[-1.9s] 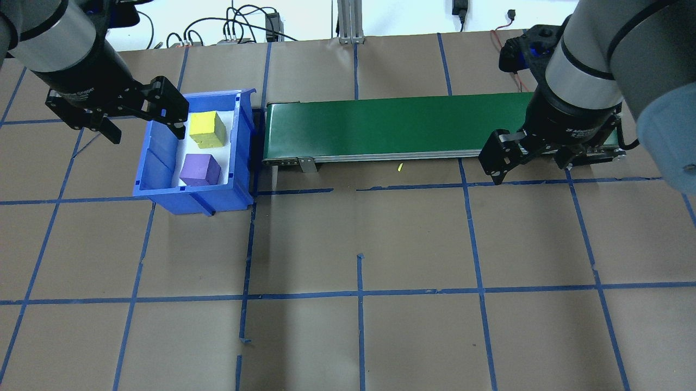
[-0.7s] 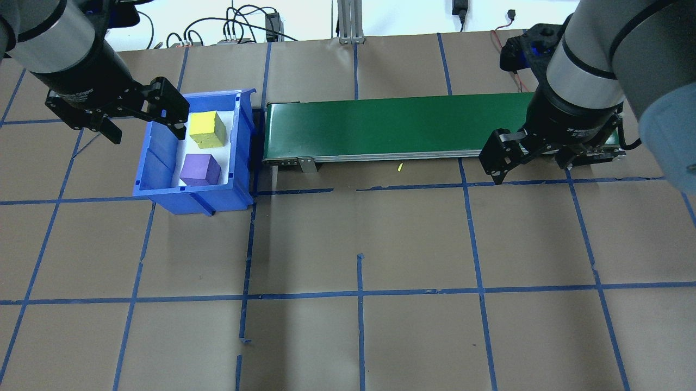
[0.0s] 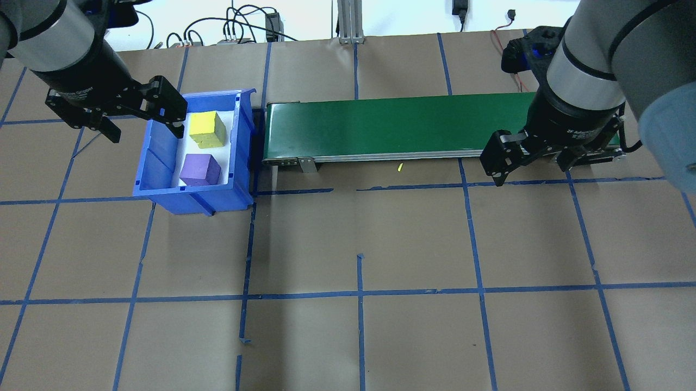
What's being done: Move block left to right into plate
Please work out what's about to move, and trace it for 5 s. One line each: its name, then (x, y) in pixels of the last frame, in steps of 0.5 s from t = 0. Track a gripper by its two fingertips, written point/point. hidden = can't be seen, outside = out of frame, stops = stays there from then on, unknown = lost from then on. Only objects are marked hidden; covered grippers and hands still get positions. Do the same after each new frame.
purple block: (200, 171) (200, 171) (200, 171) (200, 171) (200, 171) (200, 171) (200, 171) (194, 163) (181, 136) (194, 108) (223, 100)
robot's left gripper: (120, 137)/(179, 134) (135, 130)/(187, 127) (146, 134)/(190, 133) (163, 154)/(204, 153) (170, 155)/(209, 154) (179, 163)/(215, 162) (198, 173)/(209, 172) (194, 164)/(203, 164) (180, 137)/(189, 137) (193, 107)/(203, 106) (226, 100)/(236, 99)

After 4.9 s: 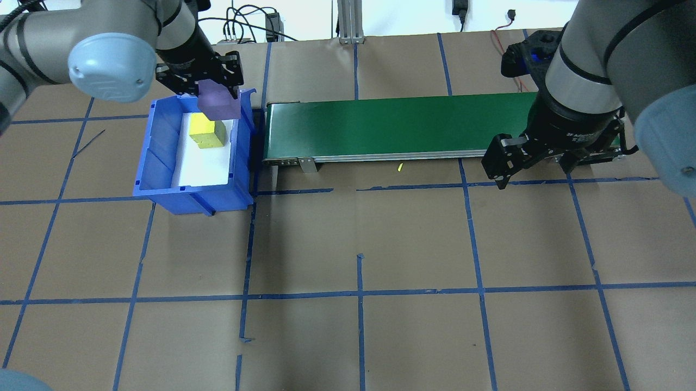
purple block: (219, 100) (256, 105) (283, 117) (294, 121) (294, 124) (295, 123) (300, 122) (312, 120) (326, 119) (340, 118) (355, 118)
robot's left gripper: (221, 100)/(231, 98) (257, 105)/(267, 103) (279, 116)/(292, 114) (287, 120)/(304, 117) (284, 125)/(306, 121) (284, 122)/(309, 117) (277, 121)/(315, 113) (274, 113)/(313, 106) (267, 105)/(307, 100) (223, 97)/(265, 92) (172, 99)/(212, 97)
robot's right gripper: (501, 183)/(562, 169) (501, 183)/(562, 169) (501, 182)/(562, 168) (501, 182)/(562, 168) (500, 182)/(561, 168) (498, 181)/(559, 167) (497, 183)/(557, 170) (495, 186)/(556, 173) (494, 183)/(552, 171) (469, 152)/(519, 146) (454, 121)/(497, 121)

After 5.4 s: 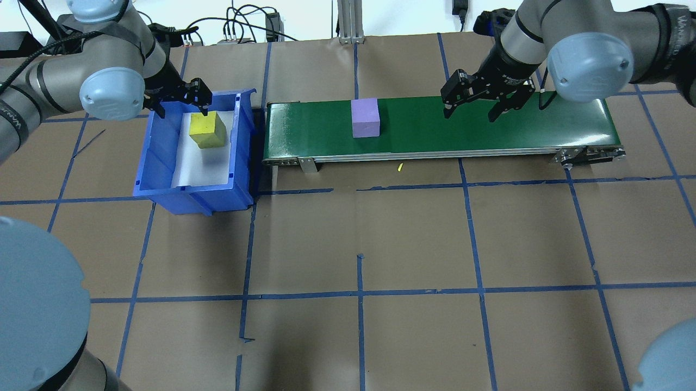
purple block: (365, 117) (381, 117) (395, 116) (411, 115) (426, 115) (441, 115) (453, 115) (477, 111) (554, 112) (621, 128) hidden
yellow block: (208, 129) (208, 129) (208, 129) (203, 125) (200, 111) (200, 96) (246, 102) (282, 114) (291, 120) (301, 122) (313, 121)
robot's left gripper: (165, 114)/(204, 112) (177, 120)/(215, 116) (191, 128)/(221, 124) (201, 129)/(212, 127) (183, 110)/(195, 109) (193, 94)/(206, 92) (243, 100)/(257, 97) (276, 113)/(289, 111) (275, 120)/(307, 113) (273, 122)/(312, 115) (270, 111)/(309, 104)
robot's right gripper: (446, 114)/(488, 118) (437, 96)/(476, 105) (432, 103)/(469, 113) (428, 107)/(464, 118) (428, 107)/(464, 118) (427, 109)/(463, 120) (438, 123)/(452, 127) (468, 122)/(481, 122) (549, 120)/(563, 118) (679, 174)/(692, 170) outside

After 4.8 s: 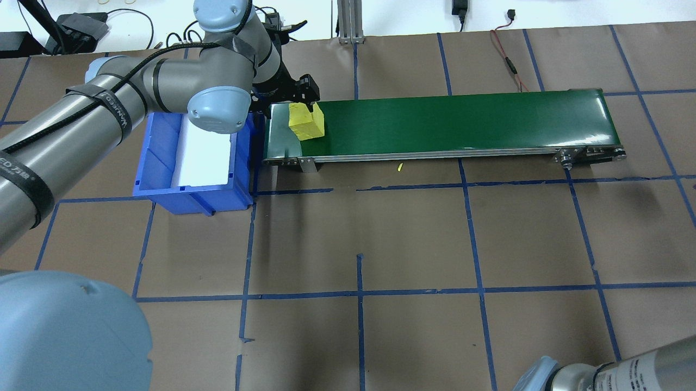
yellow block: (307, 121) (324, 121) (338, 119) (353, 119) (368, 118) (381, 118) (389, 117) (410, 117) (425, 116) (439, 116) (452, 115)
robot's left gripper: (272, 115)/(310, 109) (269, 109)/(308, 102) (264, 106)/(305, 99) (257, 100)/(300, 92) (241, 92)/(285, 82) (237, 97)/(280, 86) (237, 96)/(280, 86) (236, 94)/(279, 83) (228, 100)/(273, 90) (174, 111)/(222, 102) (122, 121)/(179, 113)
robot's right gripper: outside outside outside outside outside (662, 159)/outside (557, 132)/(601, 133) (519, 111)/(560, 115) (480, 102)/(519, 109) (476, 101)/(514, 108) (472, 100)/(508, 108)

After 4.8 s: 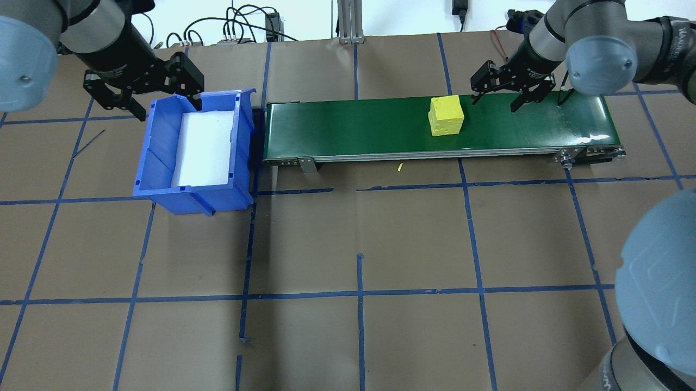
yellow block: (446, 115) (463, 115) (474, 115) (486, 116) (529, 119) (591, 127) (695, 209) hidden hidden hidden hidden
robot's left gripper: (135, 118)/(190, 109) (106, 125)/(167, 119) stops
robot's right gripper: (473, 100)/(510, 108) (467, 101)/(503, 109) (464, 101)/(500, 109) (480, 120)/(488, 121) (514, 115)/(521, 115) (629, 153)/(636, 152) outside outside outside outside outside

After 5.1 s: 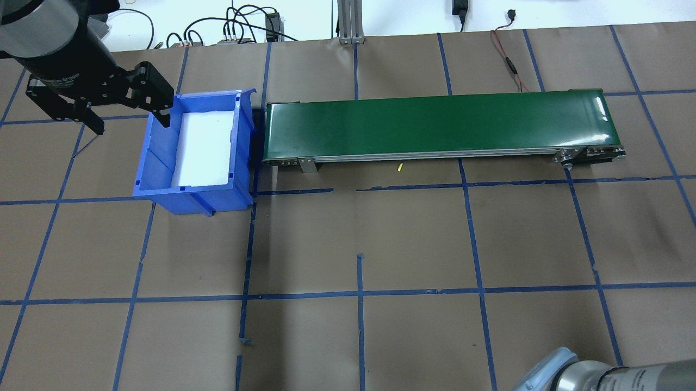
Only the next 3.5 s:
robot's left gripper: (103, 128)/(165, 122) (100, 131)/(163, 124) (100, 130)/(162, 124) (103, 135)/(166, 129) (103, 134)/(165, 128) (103, 135)/(165, 129) (104, 135)/(166, 129) (118, 139)/(180, 134)
robot's right gripper: outside (642, 193)/(689, 185) (559, 180)/(608, 174) (490, 155)/(542, 152) (452, 144)/(508, 143) (452, 152)/(509, 151) (460, 158)/(518, 156) (461, 167)/(518, 164)

